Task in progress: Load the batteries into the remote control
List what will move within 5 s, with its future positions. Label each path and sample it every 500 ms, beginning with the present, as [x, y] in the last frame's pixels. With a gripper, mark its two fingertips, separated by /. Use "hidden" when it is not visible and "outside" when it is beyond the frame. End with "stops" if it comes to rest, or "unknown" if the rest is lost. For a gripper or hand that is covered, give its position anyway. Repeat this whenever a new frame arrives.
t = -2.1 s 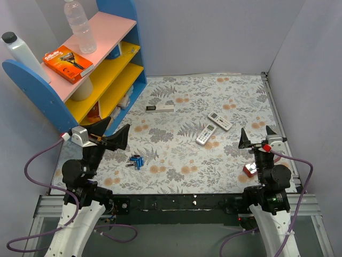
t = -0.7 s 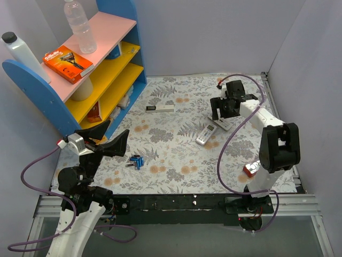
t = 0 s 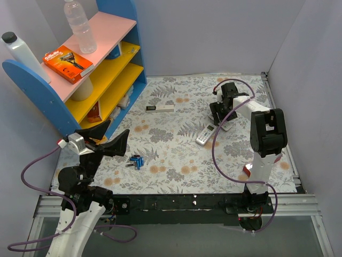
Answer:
white and grey remote control: [220, 121] [215, 123] [201, 130] [188, 136] [180, 139] [178, 142] [175, 140] [170, 137] [168, 137] [167, 139] [166, 140]
robot's left gripper: [110, 119]/[128, 128] [116, 119]/[133, 128] [138, 118]/[150, 129] [153, 119]/[160, 128] [168, 125]/[173, 135] [175, 128]/[179, 137] [176, 133]/[178, 136] [166, 128]/[171, 127] [163, 131]/[169, 129] [161, 132]/[167, 130] [154, 128]/[165, 128]
robot's right gripper: [216, 124]/[227, 121] [217, 123]/[226, 121] [203, 124]/[211, 121] [183, 139]/[187, 136] [179, 142]/[180, 138] [177, 145]/[177, 142] [176, 147]/[176, 143] [175, 149]/[179, 142] [167, 149]/[175, 140] [167, 145]/[168, 144] [167, 146]/[169, 144]

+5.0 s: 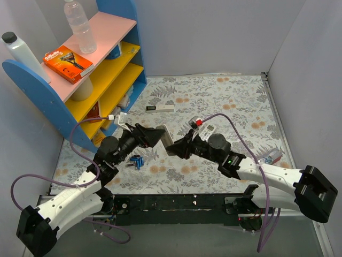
white and grey remote control: [166, 140] [169, 142] [168, 146] [168, 147] [168, 147] [167, 148] [168, 147] [170, 148] stops
grey battery cover: [169, 147] [172, 151] [171, 154] [171, 155] [170, 155] [170, 155] [171, 154] [172, 155] stops
robot's left gripper: [153, 128]/[164, 129] [158, 130]/[164, 135] [163, 132]/[166, 136] [165, 134]/[167, 137] [167, 136]/[168, 138] [166, 135]/[167, 137] [167, 137]/[169, 137] [169, 139]/[171, 138] stops
robot's right gripper: [168, 146]/[169, 144] [170, 149]/[171, 148] [170, 151]/[169, 150] [170, 152]/[169, 151] [169, 153]/[169, 152] [170, 155]/[169, 151] [177, 151]/[183, 136] [180, 159]/[182, 144] [177, 160]/[178, 149] stops

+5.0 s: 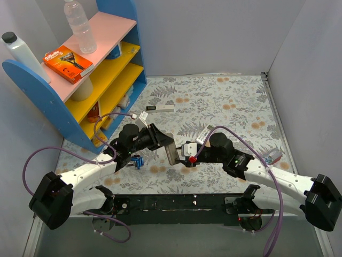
white and grey remote control: [172, 149] [171, 149] [170, 146] [170, 143] [169, 143] [167, 143] [166, 142] [165, 136] [161, 129] [158, 120] [142, 124]
grey battery cover: [173, 156] [172, 156] [172, 153] [172, 150] [171, 149] [171, 149] [171, 147] [174, 148] [176, 150] [176, 150] hidden
robot's left gripper: [171, 141]/[173, 139] [171, 141]/[173, 139] [170, 137]/[173, 136] [170, 136]/[173, 135] [168, 136]/[171, 135] [165, 136]/[169, 135] [164, 136]/[167, 135] [162, 128]/[165, 127] [156, 125]/[160, 123] [153, 111]/[157, 110] [134, 117]/[138, 117]
robot's right gripper: [175, 160]/[175, 149] [174, 158]/[174, 150] [174, 154]/[175, 148] [175, 152]/[176, 147] [175, 150]/[176, 146] [174, 150]/[175, 146] [176, 149]/[177, 146] [177, 149]/[178, 145] [179, 155]/[180, 150] [180, 160]/[182, 151] [157, 155]/[163, 144]

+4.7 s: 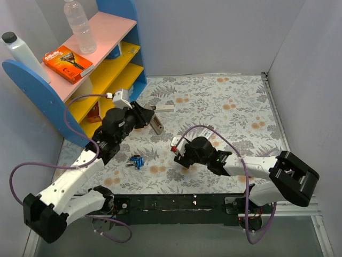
white and grey remote control: [154, 121] [136, 126] [119, 130] [115, 131] [115, 131] [115, 131] [116, 130] [117, 130] [119, 130] [134, 137] [148, 146]
robot's left gripper: [149, 111]/[152, 111] [126, 120]/[130, 120] [111, 124]/[115, 124] [109, 124]/[112, 124] [108, 124]/[112, 123] [109, 124]/[113, 124] [110, 124]/[113, 124] [110, 124]/[114, 123] [112, 124]/[116, 123] [130, 129]/[133, 129] [146, 140]/[148, 140]
robot's right gripper: [176, 159]/[181, 148] [151, 154]/[158, 146] [141, 159]/[145, 156] [140, 158]/[142, 156] [140, 158]/[143, 157] [143, 158]/[145, 156] [146, 159]/[148, 157] [147, 161]/[151, 158] [149, 160]/[150, 160] [168, 164]/[168, 163] [181, 155]/[181, 155]

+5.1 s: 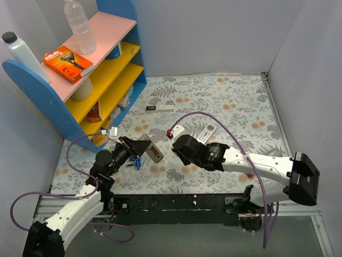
blue battery: hidden [166, 149] [161, 149] [159, 150] [158, 149] [157, 148] hidden hidden hidden hidden hidden
robot's left gripper: [148, 140]/[150, 140] [154, 139]/[155, 139] [154, 137]/[156, 137] [154, 138]/[155, 138] [155, 138]/[156, 138] [154, 137]/[155, 137] [154, 137]/[155, 136] [154, 136]/[154, 135] stops
robot's right gripper: [181, 154]/[181, 154] [171, 152]/[171, 152] [164, 153]/[164, 153] [162, 153]/[162, 153] [160, 153]/[161, 153] [159, 153]/[160, 152] [157, 154]/[160, 151] [155, 154]/[160, 149] [154, 155]/[160, 149] [154, 154]/[160, 148] [152, 154]/[161, 146]

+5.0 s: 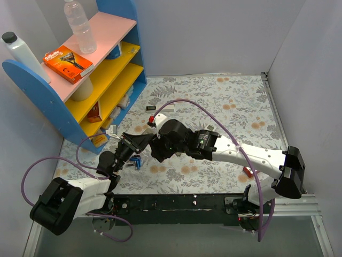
white and grey remote control: [153, 143] [153, 143] [153, 143] [154, 144] [156, 145] [156, 146] [157, 147] stops
robot's right gripper: [152, 154]/[161, 146] [153, 154]/[162, 145] [153, 155]/[162, 144] [159, 153]/[162, 140] [165, 156]/[164, 152] [163, 157]/[162, 153] [162, 156]/[161, 154] [161, 155]/[161, 153] [160, 155]/[160, 154] [158, 154]/[158, 153] [154, 151]/[154, 150]

